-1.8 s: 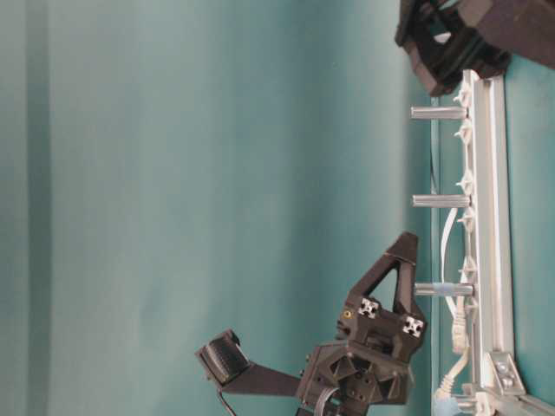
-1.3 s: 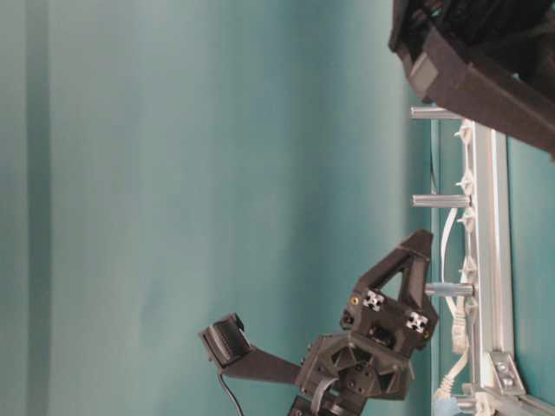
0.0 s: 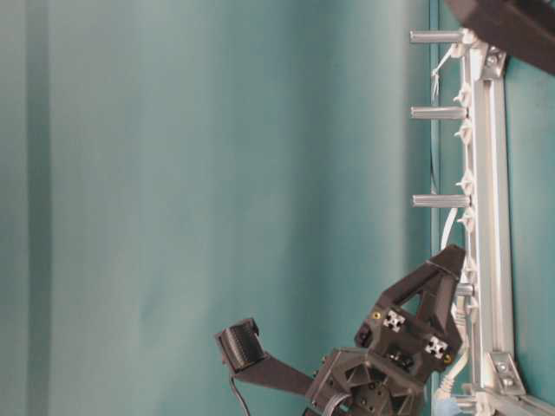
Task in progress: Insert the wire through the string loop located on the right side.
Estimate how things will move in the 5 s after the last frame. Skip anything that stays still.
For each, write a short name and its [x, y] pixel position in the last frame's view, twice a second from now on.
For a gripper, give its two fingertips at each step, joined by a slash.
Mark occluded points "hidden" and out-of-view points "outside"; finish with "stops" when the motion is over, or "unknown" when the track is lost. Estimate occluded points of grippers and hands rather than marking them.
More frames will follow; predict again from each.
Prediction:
robot's left gripper: [426, 276]/[450, 255] [428, 282]/[453, 262] [429, 282]/[454, 262] [428, 282]/[453, 262] [428, 282]/[453, 262] [429, 283]/[453, 263] [429, 283]/[453, 263] [432, 285]/[457, 265] stops

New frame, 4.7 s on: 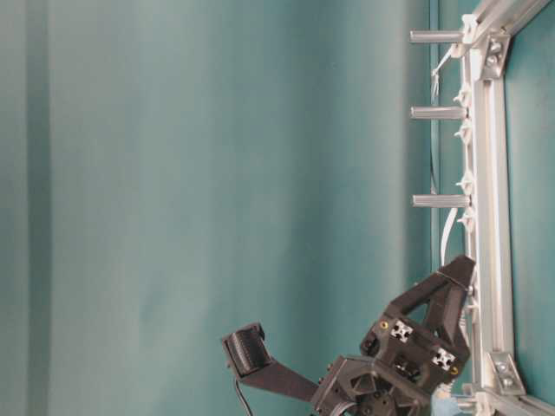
robot's left gripper: [433, 286]/[459, 266] [431, 283]/[456, 263] [430, 282]/[455, 262] [430, 282]/[455, 262] [430, 282]/[455, 262] [428, 280]/[453, 260] [428, 280]/[453, 260] [427, 280]/[452, 259] [427, 280]/[452, 259] [434, 261]/[462, 244] [525, 249]/outside

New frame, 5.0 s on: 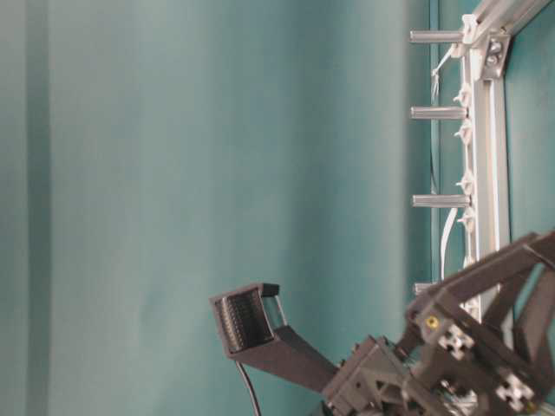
robot's left gripper: [524, 249]/outside [549, 241]/outside outside outside outside outside outside outside outside outside [539, 161]/[553, 152]

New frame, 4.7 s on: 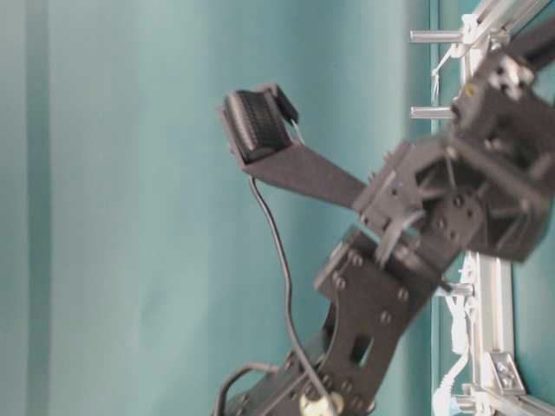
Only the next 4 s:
robot's left gripper: outside [533, 242]/[549, 240] outside outside outside outside outside outside outside

